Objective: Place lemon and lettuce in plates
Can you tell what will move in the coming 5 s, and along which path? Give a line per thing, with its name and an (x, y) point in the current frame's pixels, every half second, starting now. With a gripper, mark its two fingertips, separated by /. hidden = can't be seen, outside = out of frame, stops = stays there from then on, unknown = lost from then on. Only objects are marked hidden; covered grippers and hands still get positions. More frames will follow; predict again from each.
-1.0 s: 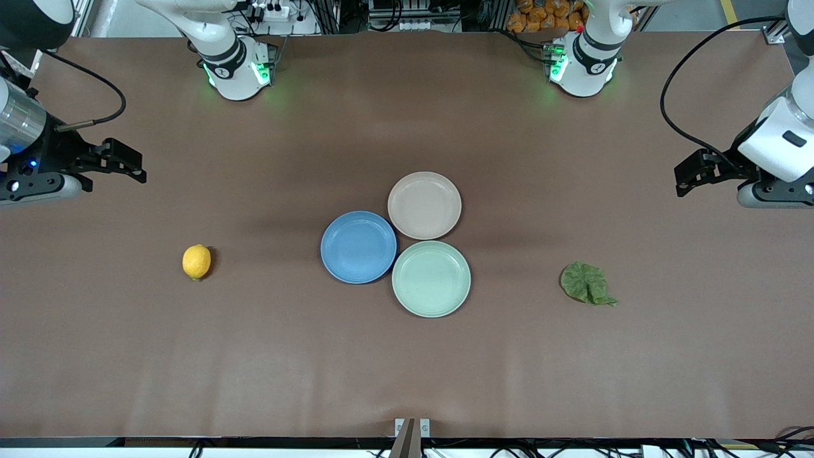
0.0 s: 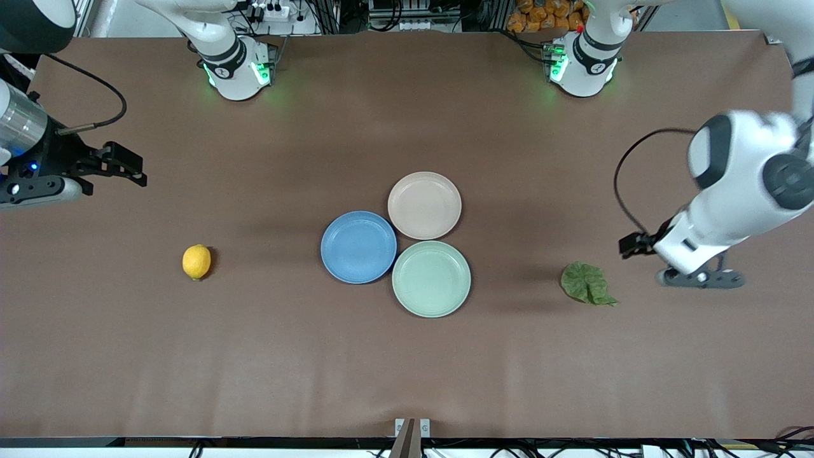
yellow lemon: (196, 262) (196, 262) (196, 262) (196, 262) (197, 262) (199, 262) (208, 262) (263, 262) (304, 263) (343, 265) (353, 265)
green lettuce leaf: (586, 284) (586, 284) (586, 284) (587, 284) (588, 285) hidden hidden hidden hidden (434, 206) (434, 206)
robot's left gripper: (625, 257)/(668, 258) (589, 281)/(626, 283) (576, 286)/(605, 287) (579, 287)/(594, 288) (576, 286)/(577, 286) (509, 250)/(511, 250) (444, 210)/(445, 210) (419, 206)/(430, 202) (416, 222)/(449, 208) (516, 243)/(557, 234) (593, 260)/(638, 255)
robot's right gripper: (95, 191)/(144, 183) (120, 228)/(164, 222) (142, 239)/(179, 237) (167, 255)/(200, 254) (180, 257)/(211, 256) (189, 256)/(215, 255) (194, 255)/(214, 254) (253, 255)/(274, 256) (314, 251)/(333, 256) (339, 255)/(358, 261) (341, 254)/(367, 262)

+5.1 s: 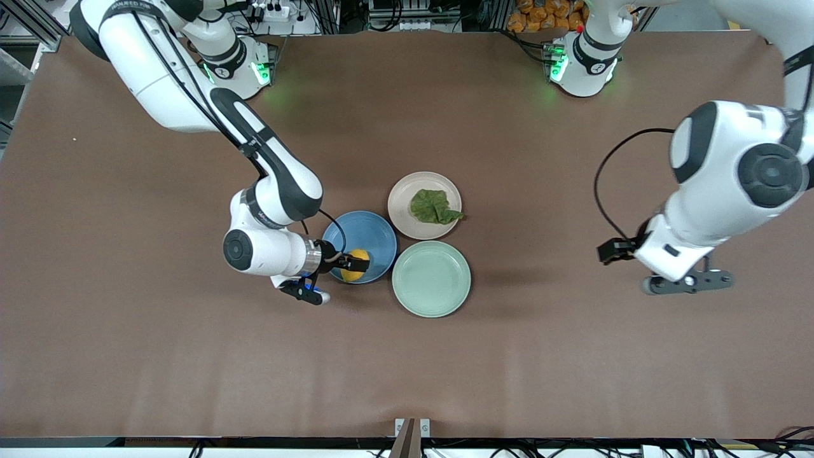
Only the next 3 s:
robot's left gripper: (607, 262)/(652, 257) (657, 242)/(707, 237) (676, 212)/(730, 206) (672, 185)/(725, 180) (674, 170)/(729, 165) stops
robot's right gripper: (339, 255)/(366, 263) (239, 257)/(274, 262) (115, 222)/(160, 220) (86, 182)/(135, 180) (80, 182)/(129, 181) (70, 185)/(118, 184) (71, 184)/(121, 181)

